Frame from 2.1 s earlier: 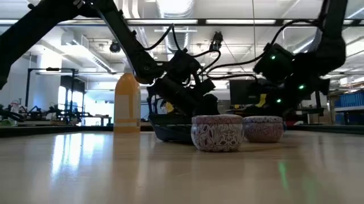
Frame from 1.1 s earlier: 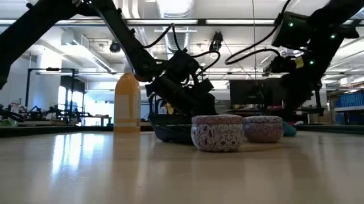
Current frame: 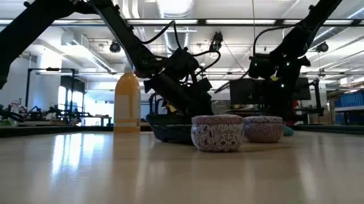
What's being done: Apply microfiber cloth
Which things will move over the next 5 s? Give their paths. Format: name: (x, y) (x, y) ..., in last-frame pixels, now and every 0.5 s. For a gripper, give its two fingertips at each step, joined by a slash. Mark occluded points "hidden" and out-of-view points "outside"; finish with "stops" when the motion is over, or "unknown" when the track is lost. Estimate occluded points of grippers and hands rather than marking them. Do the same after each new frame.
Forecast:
teal microfiber cloth: (268, 126) (253, 117) (252, 121) (249, 124) (250, 125) (257, 126) (264, 127) (264, 127) (263, 126) stops
right gripper: (276, 126)/(271, 125) (251, 102)/(247, 100) (241, 117)/(236, 114) (238, 122)/(233, 120) (239, 126)/(233, 123) (244, 126)/(238, 123) (249, 126)/(243, 122) stops

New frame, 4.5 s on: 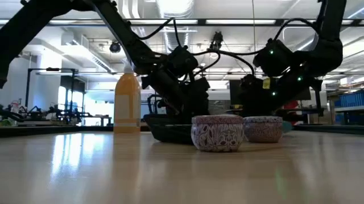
teal microfiber cloth: (261, 126) (261, 126) (266, 126) (269, 125) (265, 124) (263, 121) (262, 119) (263, 120) (263, 121) (264, 121) (265, 124)
right gripper: (245, 126)/(239, 123) (247, 125)/(241, 121) (258, 124)/(252, 120) (259, 120)/(252, 116) (243, 117)/(237, 113) (239, 108)/(233, 104) (243, 104)/(236, 99) (246, 105)/(237, 100) (250, 106)/(239, 101) (248, 104)/(236, 98) (257, 123)/(247, 118)

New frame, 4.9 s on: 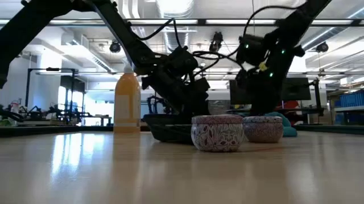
right gripper: (258, 122)/(247, 117) (254, 126)/(247, 123) (254, 126)/(248, 123) (267, 125)/(259, 122) (265, 127)/(258, 123) (242, 127)/(236, 124) (258, 127)/(252, 122) (260, 113)/(254, 108) (262, 105)/(251, 98) (283, 105)/(267, 100) (288, 134)/(274, 130)

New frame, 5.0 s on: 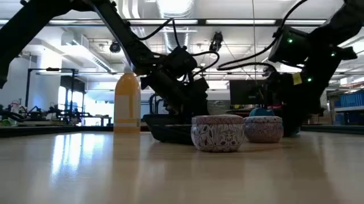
teal microfiber cloth: (271, 123) (268, 125) (263, 126) (256, 126) (264, 125) (245, 124) (236, 123) (234, 123) (233, 124) stops
black calculator: (187, 130) (187, 130) (187, 130) (186, 130) (186, 130) (186, 130) (183, 130) (178, 129) (175, 129) stops
patterned round tin: (263, 129) (263, 129) (264, 129) (272, 130) (273, 130) (277, 130) stops
left gripper: (204, 129)/(210, 126) (204, 129)/(210, 126) (203, 129)/(210, 126) (202, 129)/(209, 126) (202, 129)/(209, 126) (202, 129)/(209, 126) (198, 129)/(205, 126) (191, 129)/(198, 127) (185, 130)/(193, 127) (190, 127)/(197, 124) (195, 123)/(201, 121)
right gripper: (288, 134)/(274, 130) (270, 130)/(260, 126) (251, 127)/(245, 123) (241, 125)/(235, 120) (256, 121)/(250, 116) (234, 118)/(228, 114) (226, 118)/(221, 113) stops

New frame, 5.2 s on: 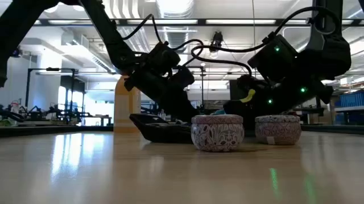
teal microfiber cloth: (231, 124) (223, 124) (213, 124) (212, 124) (211, 124) (210, 124) (210, 124) (213, 124) stops
black calculator: (175, 129) (175, 129) (172, 129) (145, 129) (118, 129) (90, 129) stops
left gripper: (197, 122)/(202, 119) (193, 125)/(204, 121) (190, 128)/(196, 125) (180, 129)/(185, 127) (169, 130)/(174, 128) (159, 131)/(163, 129) (158, 134)/(162, 132) (178, 127)/(183, 123) (189, 134)/(197, 127) (184, 129)/(191, 124) (190, 123)/(194, 118)
right gripper: (228, 119)/(222, 114) (226, 120)/(219, 114) (202, 116)/(197, 112) (204, 116)/(198, 111) (205, 115)/(199, 111) stops

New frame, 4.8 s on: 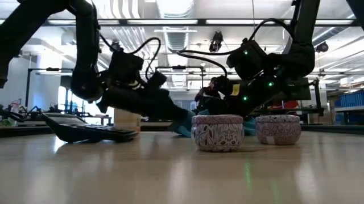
left gripper: (185, 118)/(189, 114) (196, 130)/(201, 124) (194, 129)/(198, 124) (192, 128)/(197, 124) (194, 130)/(200, 125) (197, 131)/(203, 125) (195, 132)/(201, 127) (193, 133)/(199, 129) stops
right gripper: (207, 115)/(201, 111) (207, 115)/(201, 111) (207, 115)/(201, 111) (207, 115)/(201, 111) (207, 115)/(201, 111) (207, 115)/(201, 111) (211, 116)/(205, 111) (216, 118)/(210, 113) (217, 121)/(210, 115) (208, 118)/(202, 114) (201, 117)/(195, 112)

